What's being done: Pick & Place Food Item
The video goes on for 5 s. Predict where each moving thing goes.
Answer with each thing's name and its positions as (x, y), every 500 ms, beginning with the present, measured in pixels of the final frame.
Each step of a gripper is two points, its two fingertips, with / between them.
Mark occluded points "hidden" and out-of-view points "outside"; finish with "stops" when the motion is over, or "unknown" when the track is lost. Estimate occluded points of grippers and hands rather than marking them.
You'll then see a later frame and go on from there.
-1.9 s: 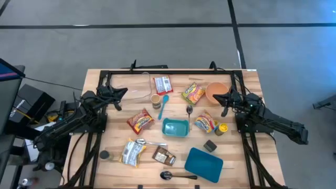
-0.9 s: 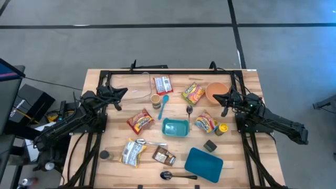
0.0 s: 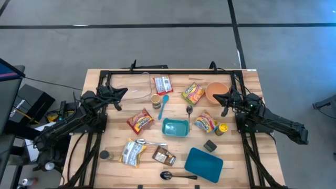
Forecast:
robot's left gripper: (128, 89)/(128, 89) (122, 83)/(122, 83) (119, 82)/(119, 82) (120, 81)/(120, 81) (120, 79)/(120, 79) (123, 79)/(123, 79) (123, 79)/(123, 79) (124, 80)/(124, 80) (125, 82)/(125, 82) stops
robot's right gripper: (213, 95)/(213, 95) (214, 93)/(214, 93) (222, 87)/(222, 87) (226, 91)/(226, 91) (226, 98)/(226, 98) (222, 100)/(222, 100) (217, 99)/(217, 99) (209, 104)/(209, 104) (203, 113)/(203, 113) (201, 118)/(203, 115) (199, 120)/(201, 116)

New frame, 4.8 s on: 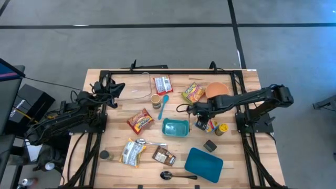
blue and yellow snack bag: (206, 122) (206, 122) (207, 122) (207, 122) (206, 120) (202, 113) (198, 107) (191, 100) (185, 98) (180, 102) (175, 106)
robot's left gripper: (126, 83)/(126, 84) (126, 84)/(126, 84) (126, 84)/(126, 84) (126, 84)/(126, 84) (126, 84)/(126, 84) (126, 83)/(126, 84) (126, 84)/(126, 84) (127, 86)/(127, 86) (128, 86)/(128, 87) (133, 87)/(133, 88) (144, 95)/(144, 95)
robot's right gripper: (200, 119)/(202, 114) (199, 121)/(201, 117) (200, 121)/(201, 118) (201, 119)/(201, 119) (199, 117)/(199, 117) (198, 110)/(198, 110) (195, 100)/(195, 100) (191, 91)/(191, 91) (184, 89)/(184, 89) (180, 92)/(180, 92) (173, 100)/(173, 100)

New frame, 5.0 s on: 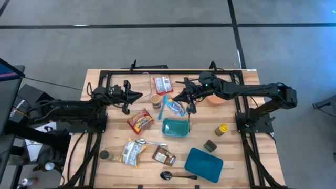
blue and yellow snack bag: (175, 106) (174, 109) (174, 113) (174, 114) (174, 114) (174, 115) stops
robot's left gripper: (144, 95)/(144, 95) (154, 101)/(154, 101) (159, 103)/(159, 104) (160, 105)/(159, 110) (160, 103)/(159, 109) (161, 103)/(160, 109) (162, 101)/(161, 108) (162, 102)/(161, 110) (162, 103)/(162, 110) (168, 104)/(167, 111) (168, 105)/(167, 112)
robot's right gripper: (173, 100)/(173, 100) (172, 104)/(172, 104) (172, 108)/(172, 108) stops

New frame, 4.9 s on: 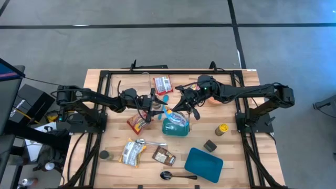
blue and yellow snack bag: (175, 117) (176, 117) (176, 115) (177, 114) (176, 113) (170, 113) (169, 105) (157, 88) (144, 71) (130, 69) (122, 69)
robot's left gripper: (168, 105)/(167, 112) (168, 106)/(167, 112) (168, 108)/(167, 110) (167, 108)/(167, 110) (168, 108)/(167, 109) (168, 106)/(168, 107) (167, 99)/(168, 100) (156, 80)/(156, 81) (136, 67)/(137, 68) (121, 66)/(122, 66) (114, 68)/(115, 68)
robot's right gripper: (173, 110)/(173, 110) (173, 111)/(173, 111) (173, 108)/(173, 108) (173, 107)/(173, 107) (175, 103)/(173, 99) (180, 101)/(178, 97) (184, 97)/(184, 93) (186, 90)/(187, 86) (187, 87)/(188, 83) (187, 87)/(189, 84) (188, 89)/(190, 86)

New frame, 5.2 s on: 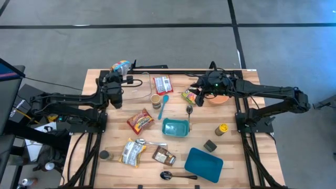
blue and yellow snack bag: (121, 69) (139, 74) (143, 78) (144, 82) (144, 83) (144, 85) stops
robot's left gripper: (114, 68)/(115, 68) (133, 70)/(133, 70) (137, 71)/(138, 72) (141, 76)/(141, 76) (140, 77)/(140, 78) (140, 78)/(140, 78) (144, 77)/(143, 78) (144, 79)/(144, 80) (144, 78)/(144, 81) (145, 73)/(145, 79) (145, 71)/(146, 77)

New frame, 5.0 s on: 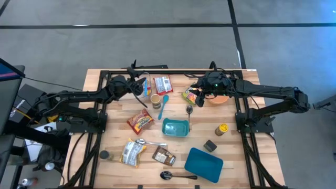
robot's left gripper: (145, 71)/(146, 77) (143, 68)/(148, 75) (147, 76)/(151, 81) (153, 88)/(155, 93) stops
robot's right gripper: (189, 90)/(191, 87) (189, 90)/(191, 87) (189, 90)/(191, 87) (191, 92)/(193, 88) (192, 94)/(194, 91) (193, 98)/(195, 95) (195, 98)/(196, 95) (193, 104)/(194, 100) (195, 104)/(195, 100) stops

